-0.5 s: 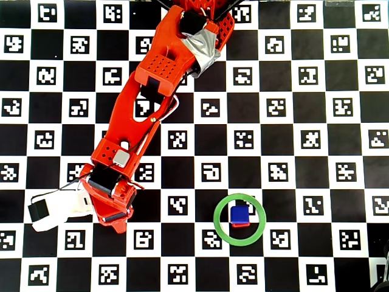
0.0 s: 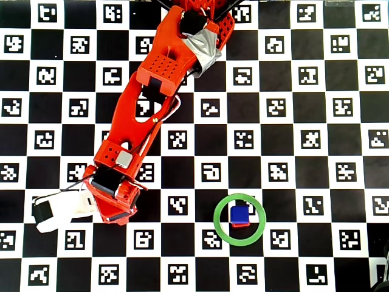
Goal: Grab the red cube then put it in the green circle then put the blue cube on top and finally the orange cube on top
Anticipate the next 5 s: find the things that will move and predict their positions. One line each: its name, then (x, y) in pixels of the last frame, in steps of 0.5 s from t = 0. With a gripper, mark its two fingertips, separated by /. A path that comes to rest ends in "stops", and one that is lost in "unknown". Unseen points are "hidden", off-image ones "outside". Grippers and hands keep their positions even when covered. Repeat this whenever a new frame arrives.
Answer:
red robot gripper: (125, 221)/(123, 206) (168, 215)/(166, 199) (212, 209)/(208, 193) (255, 204)/(251, 187) (252, 212)/(249, 194) (249, 220)/(246, 202) (246, 228)/(244, 209) (246, 228)/(244, 210) (244, 226)/(243, 209) (244, 226)/(243, 208) (246, 227)/(244, 202)

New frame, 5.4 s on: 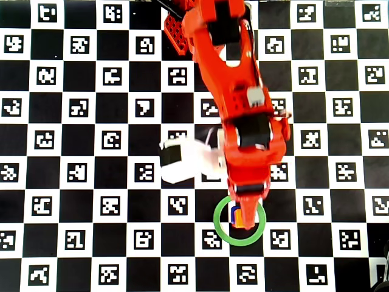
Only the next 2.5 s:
red robot gripper: (249, 228)/(244, 197) (225, 163)/(224, 152) (211, 140)/(208, 136) (199, 128)/(194, 127) (197, 122)/(193, 121) (197, 116)/(193, 115)

